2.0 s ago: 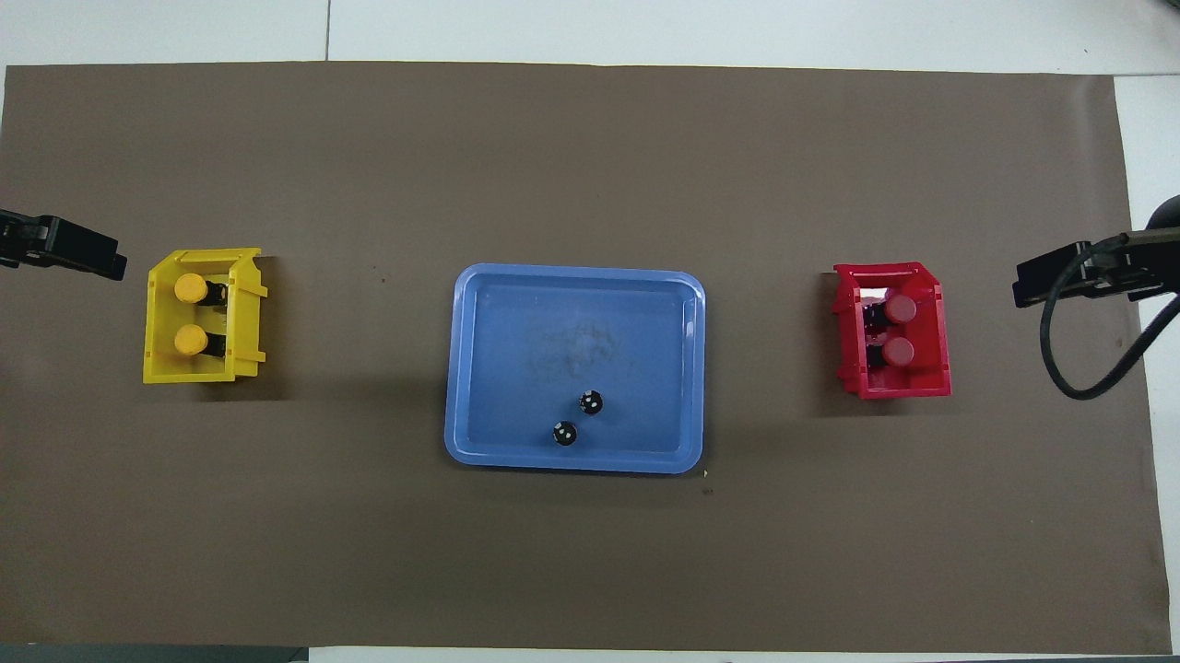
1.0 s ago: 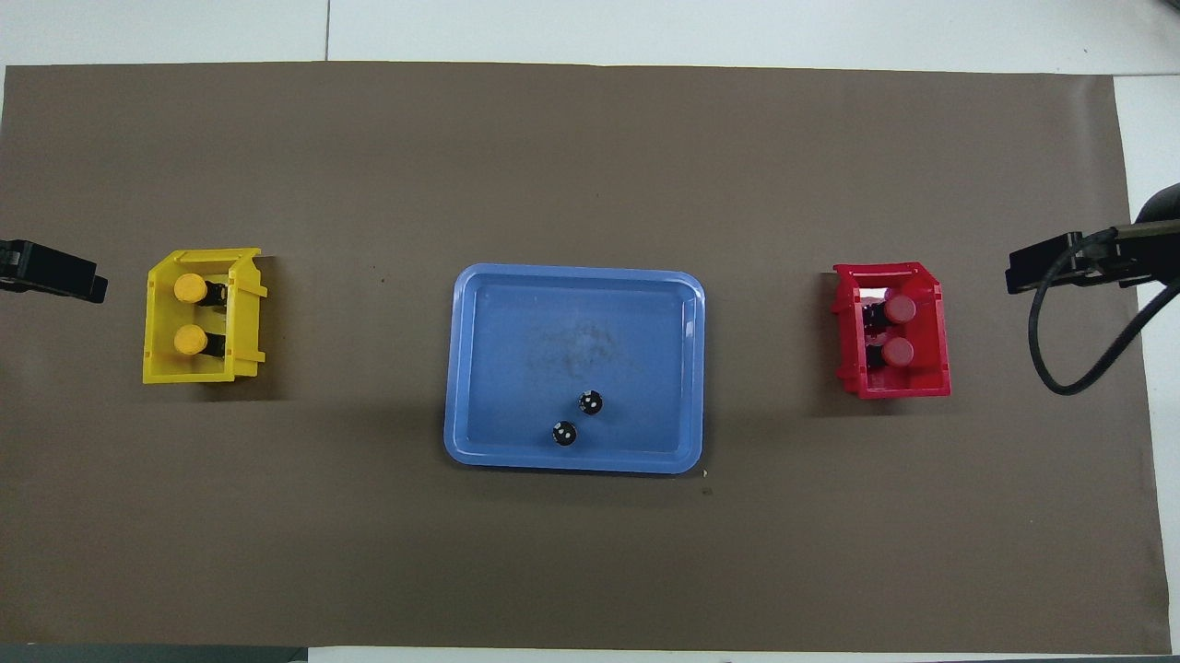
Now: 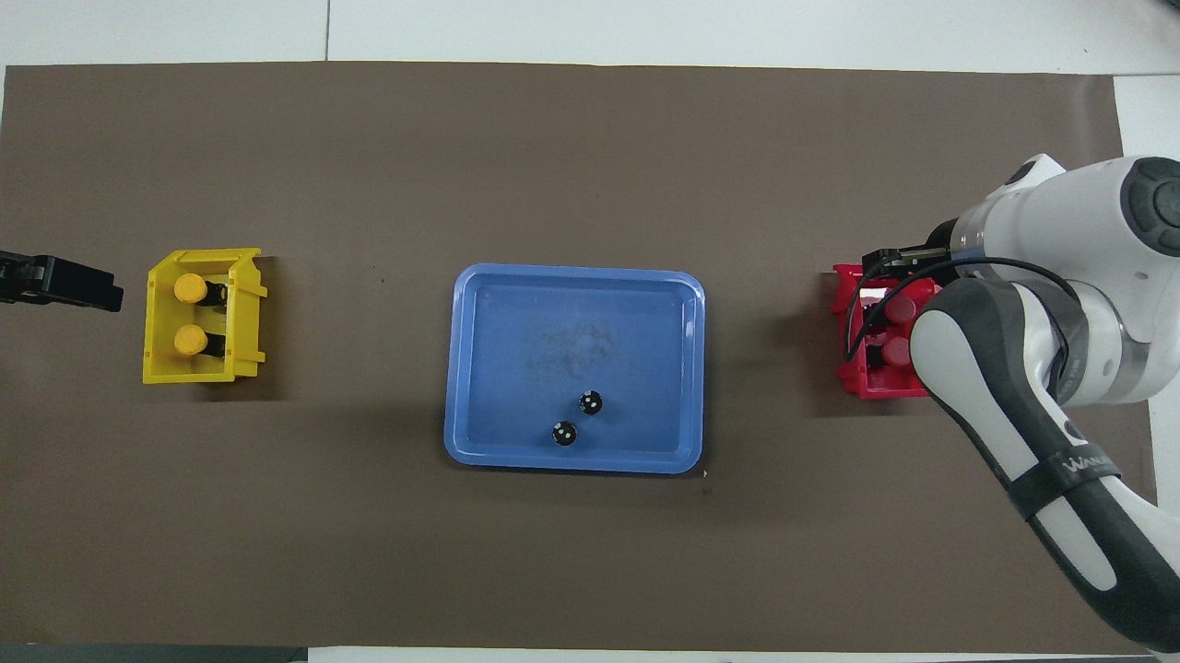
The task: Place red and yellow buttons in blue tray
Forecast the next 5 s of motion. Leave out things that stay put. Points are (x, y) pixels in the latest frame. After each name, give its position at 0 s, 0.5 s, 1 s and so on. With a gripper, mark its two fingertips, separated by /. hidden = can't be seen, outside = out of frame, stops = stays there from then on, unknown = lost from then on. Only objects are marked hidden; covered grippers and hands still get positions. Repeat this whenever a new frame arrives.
red button: (892, 311) (892, 311) (892, 311) (901, 296) (842, 265) (645, 269) hidden hidden (597, 326) stops
yellow button: (199, 289) (199, 289) (199, 289) (199, 289) (199, 289) (199, 289) (199, 289) (198, 287) (272, 277) (421, 278) (504, 317)
robot's left gripper: (109, 297)/(10, 291) (111, 299)/(13, 293) (111, 297)/(13, 291) (103, 283)/(3, 277) (184, 253)/(114, 249) (205, 253)/(158, 250) (209, 273)/(164, 272) (205, 280)/(173, 280) (180, 234)/(145, 235) (452, 271)/(420, 280) (545, 323)/(516, 331)
robot's right gripper: (920, 268)/(870, 270) (916, 289)/(868, 290) (917, 300)/(875, 302) (913, 299)/(883, 301) (871, 229)/(837, 230) (630, 277)/(598, 273) (610, 314)/(580, 311) (633, 311)/(578, 304) (869, 246)/(801, 245) (954, 313)/(895, 320) (922, 335)/(871, 343)

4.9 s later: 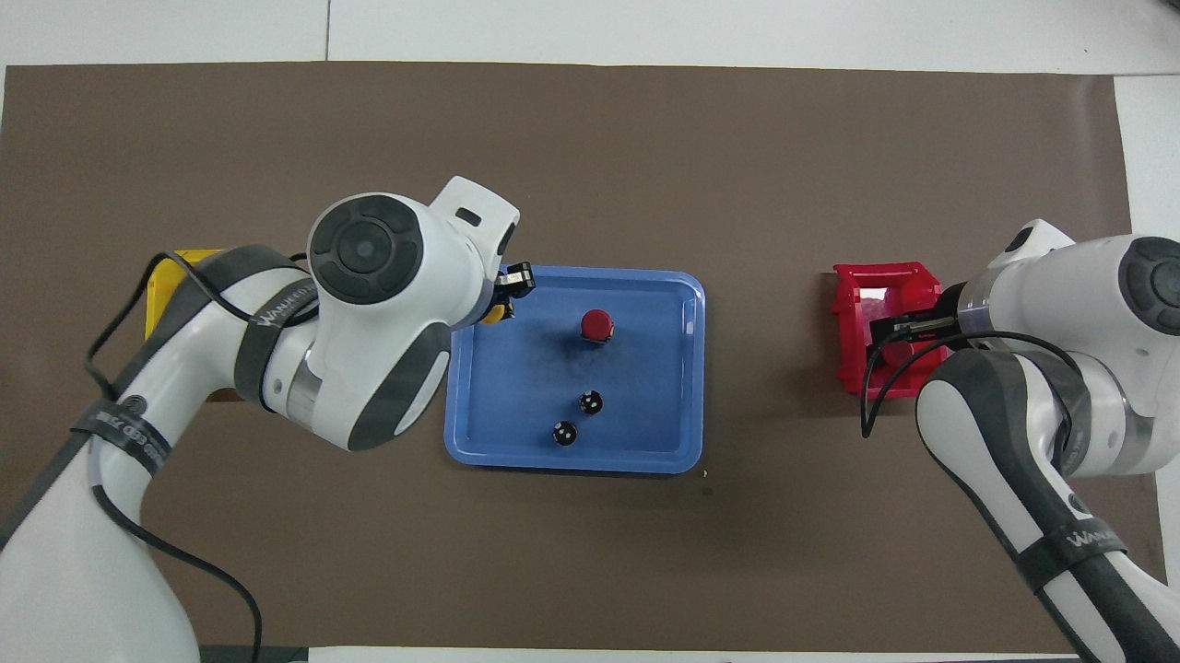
red button: (892, 352) (892, 352) (875, 340) (796, 284) hidden hidden (666, 337) stops
yellow button: (494, 311) (537, 338) stops
yellow button: hidden (199, 341) hidden (199, 341) (199, 341) (199, 341) (159, 328) (257, 311) (518, 341) (489, 326) (484, 338)
robot's left gripper: (539, 319)/(509, 327) (546, 317)/(501, 330) (352, 270)/(272, 279) (211, 297)/(148, 304) (206, 321)/(165, 325) (209, 337)/(173, 340) (178, 323)/(145, 326) (253, 296)/(215, 302) (516, 327)/(486, 337) (496, 315)/(467, 325) (496, 325)/(459, 337)
robot's right gripper: (926, 331)/(873, 338) (912, 347)/(870, 353) (920, 341)/(893, 345) (828, 273)/(797, 274) (706, 298)/(678, 298) (683, 325)/(656, 325) (686, 336)/(651, 336) (851, 262)/(771, 252) (1132, 281)/(1025, 277) (1104, 288)/(1000, 287) (1082, 287)/(980, 289)

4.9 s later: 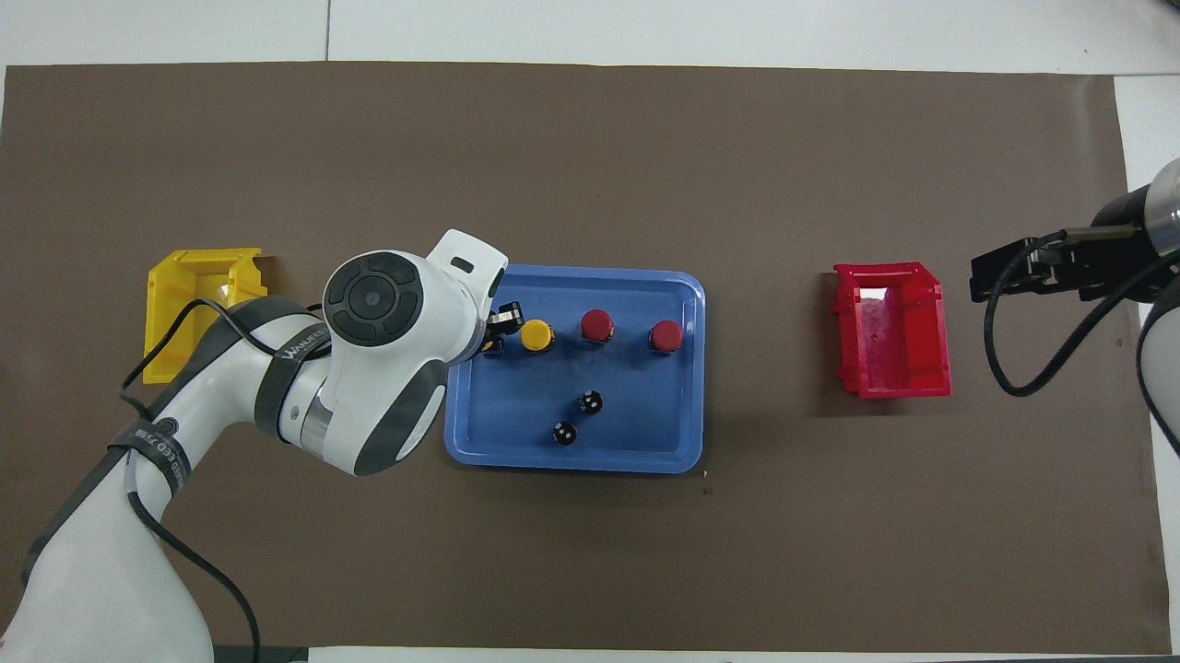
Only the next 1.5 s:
robot's left gripper: (494, 328)/(464, 338) (485, 305)/(412, 327) (258, 277)/(167, 286) (125, 294)/(27, 293)

